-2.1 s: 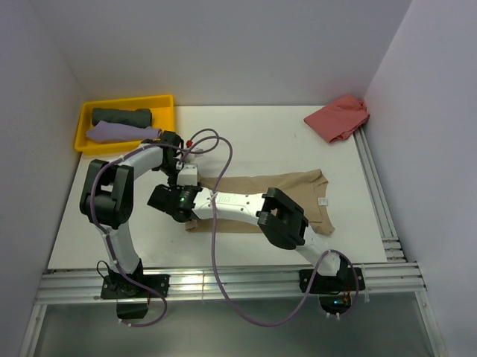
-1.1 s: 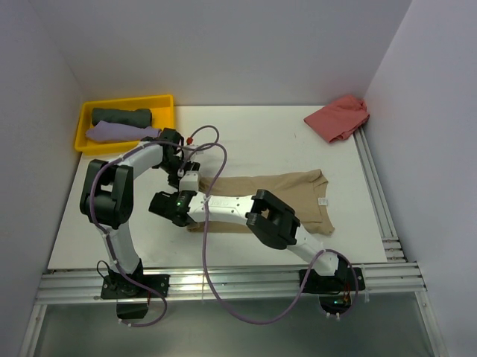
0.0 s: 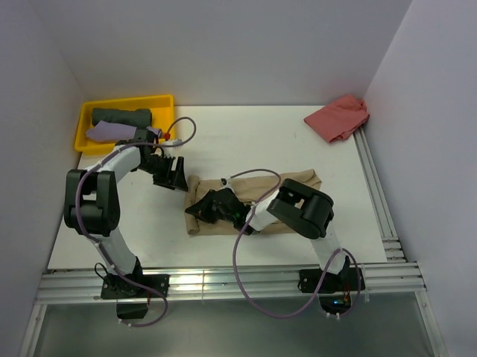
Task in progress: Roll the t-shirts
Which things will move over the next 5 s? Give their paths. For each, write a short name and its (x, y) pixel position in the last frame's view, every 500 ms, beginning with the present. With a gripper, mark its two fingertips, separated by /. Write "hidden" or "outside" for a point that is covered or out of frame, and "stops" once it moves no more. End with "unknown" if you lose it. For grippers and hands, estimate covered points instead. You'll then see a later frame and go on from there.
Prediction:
robot's left gripper: (176, 188)/(188, 189) (188, 191)/(196, 193) (192, 193)/(197, 194) (192, 193)/(197, 194) (192, 193)/(198, 194) (191, 191)/(199, 194) (190, 190)/(199, 193) (187, 187)/(198, 190) (187, 184)/(197, 186) (191, 198)/(200, 199) (201, 200)/(202, 200)
robot's right gripper: (187, 211)/(188, 212) (191, 214)/(191, 215) (197, 214)/(203, 219) (195, 214)/(196, 215) (195, 219)/(197, 219) (191, 221)/(200, 221) (192, 224)/(201, 224) (199, 227)/(200, 227) (202, 230)/(203, 230) (201, 228)/(202, 229) (201, 226)/(201, 227)

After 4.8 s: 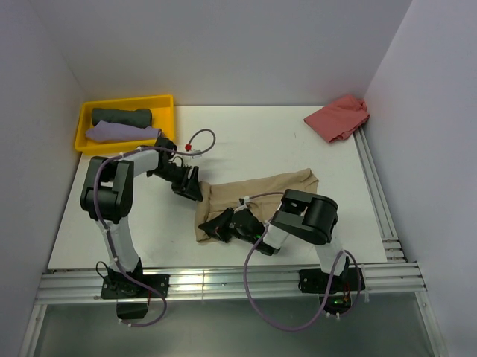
tan t-shirt: (262, 207) (262, 207) (262, 207) (262, 207) (262, 207) (262, 207) (263, 207) (263, 207) (259, 206) (246, 206) (246, 206)
robot's left gripper: (196, 199)/(203, 199) (202, 200)/(202, 200) (201, 200)/(202, 200) (201, 200)/(201, 200) (201, 200)/(201, 200) (201, 200)/(201, 200) (201, 200)/(202, 200) (197, 196)/(205, 196) (180, 175)/(188, 176) (175, 187)/(184, 187) (182, 191)/(190, 192)
robot's right gripper: (200, 227)/(200, 228) (201, 221)/(206, 225) (194, 213)/(203, 214) (195, 208)/(203, 208) (192, 206)/(200, 206) (196, 211)/(204, 211) (199, 214)/(208, 214) (203, 215)/(208, 215) (197, 212)/(199, 212) (186, 212)/(187, 212) (187, 211)/(188, 212)

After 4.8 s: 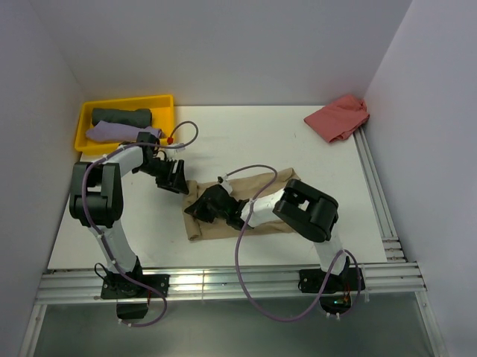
robot's left gripper: (180, 192)/(189, 192) (192, 193)/(192, 193) (192, 193)/(192, 193) (191, 193)/(196, 193) (188, 187)/(197, 188) (191, 192)/(198, 192) (194, 192)/(194, 192) (193, 191)/(193, 191) (193, 190)/(193, 190) (192, 190)/(194, 190) (189, 184)/(198, 186)
robot's right gripper: (187, 211)/(188, 212) (187, 209)/(193, 213) (189, 218)/(196, 220) (201, 225)/(201, 225) (202, 226)/(202, 226) (199, 225)/(199, 225) (197, 221)/(203, 224) (191, 202)/(201, 205) (182, 203)/(192, 204) (188, 208)/(199, 208) (192, 210)/(193, 210)

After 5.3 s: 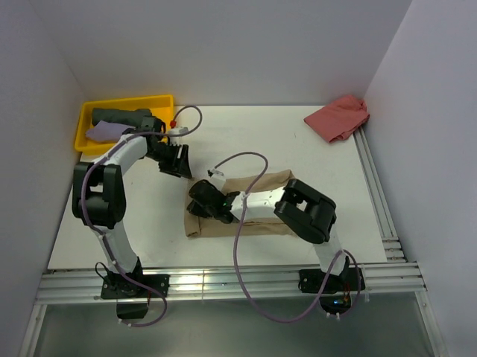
tan t-shirt: (243, 205) (233, 205) (234, 205) stops
robot's left gripper: (182, 176)/(192, 177) (177, 187)/(186, 188) (184, 191)/(184, 191) (184, 191)/(184, 191) (185, 191)/(185, 191) (185, 191)/(185, 191) (185, 191)/(186, 191) (185, 182)/(195, 183) (183, 177)/(193, 177) (189, 191)/(193, 190) (193, 192)/(193, 192)
robot's right gripper: (189, 209)/(191, 209) (180, 208)/(181, 209) (182, 208)/(190, 212) (177, 206)/(188, 208) (179, 214)/(190, 215) (178, 225)/(189, 224) (177, 228)/(187, 227) (183, 228)/(186, 228) (188, 227)/(189, 228) (189, 227)/(190, 228) (186, 222)/(195, 227)

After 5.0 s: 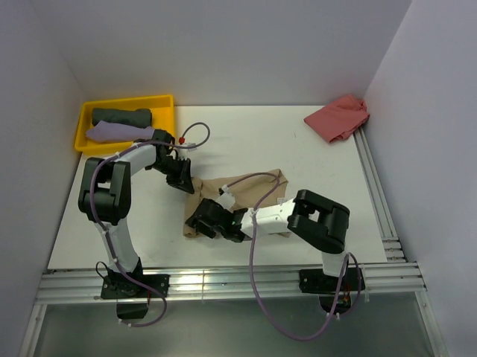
tan t-shirt: (237, 205) (237, 205) (238, 205) (239, 205) (240, 205) (235, 205) (228, 205) (226, 205) stops
robot's left gripper: (193, 192)/(193, 192) (193, 192)/(194, 192) (193, 192)/(194, 192) (192, 192)/(195, 192) (189, 188)/(199, 190) (187, 178)/(197, 179) (172, 174)/(183, 175) (172, 183)/(182, 184) (179, 188)/(184, 188) (185, 189)/(185, 190) (185, 190)/(185, 190)
robot's right gripper: (187, 222)/(197, 228) (181, 212)/(194, 215) (181, 212)/(193, 213) (186, 214)/(197, 215) (191, 216)/(202, 217) (197, 217)/(201, 217) (181, 218)/(185, 219) (180, 218)/(183, 219) (181, 216)/(187, 220) (183, 216)/(194, 219) (171, 213)/(183, 214)

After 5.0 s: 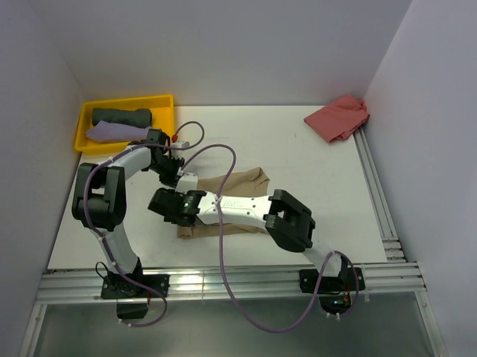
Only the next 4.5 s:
robot's left gripper: (185, 190)/(186, 190) (182, 189)/(189, 190) (183, 182)/(192, 183) (181, 178)/(190, 179) (181, 183)/(190, 185) (189, 191)/(190, 192) (189, 192)/(190, 192) (189, 192)/(190, 192) (186, 189)/(193, 191) (182, 179)/(194, 183)
robot's right gripper: (172, 214)/(184, 215) (179, 219)/(191, 219) (184, 221)/(194, 221) (189, 220)/(190, 220) (187, 220)/(188, 220) (185, 217)/(192, 222) (182, 210)/(194, 213) (175, 209)/(185, 210) (183, 213)/(193, 214) (187, 215)/(198, 216)

